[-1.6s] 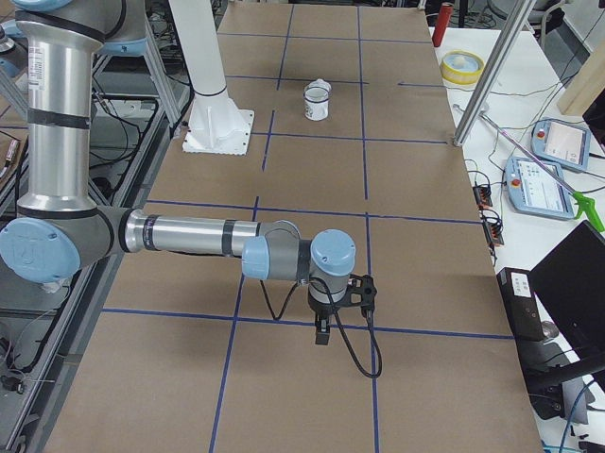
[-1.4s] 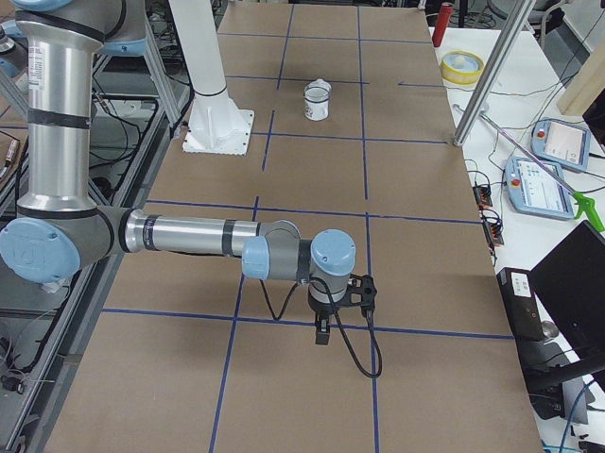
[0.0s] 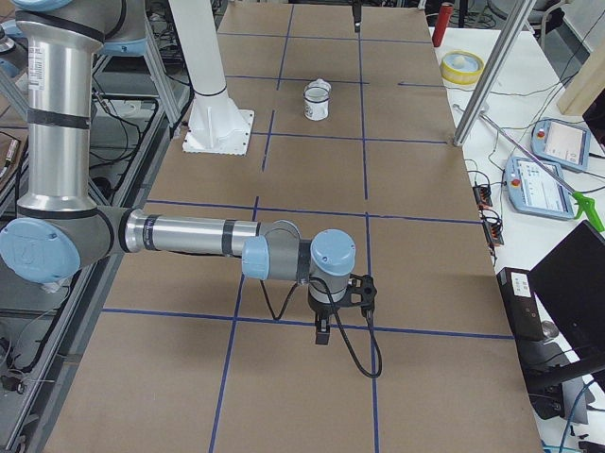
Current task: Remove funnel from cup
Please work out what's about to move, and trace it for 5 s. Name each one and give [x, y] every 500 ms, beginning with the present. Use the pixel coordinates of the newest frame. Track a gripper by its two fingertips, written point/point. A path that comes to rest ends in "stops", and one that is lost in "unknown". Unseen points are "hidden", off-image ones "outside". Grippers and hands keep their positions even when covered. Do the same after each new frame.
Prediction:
clear funnel: [317, 96] [317, 96] [317, 96] [317, 96] [317, 90] [317, 85] [335, 71] [355, 60] [368, 73] [382, 86] [384, 88]
right gripper: [357, 32]/[357, 26] [345, 57]/[345, 51] [333, 82]/[333, 76] [322, 102]/[322, 96] [321, 95]/[321, 91] [321, 89]/[321, 86] [342, 71]/[341, 68] [365, 55]/[364, 53] [377, 67]/[376, 64] [390, 78]/[389, 75] [387, 75]/[384, 72]

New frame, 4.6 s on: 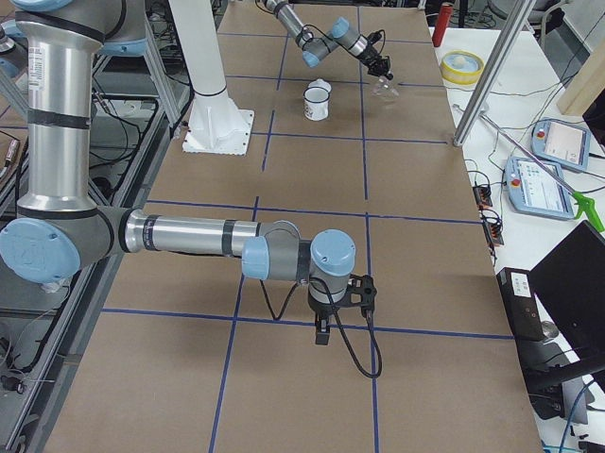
right gripper: [391, 79]/[390, 76] [387, 74]/[382, 72] [382, 69]/[375, 67] [375, 63]/[365, 60] [350, 51]/[346, 47] [334, 52]/[334, 47] [330, 70]/[330, 65] [327, 78]/[327, 73] [324, 82]/[324, 77] [321, 86]/[321, 81] [320, 85]/[320, 80]

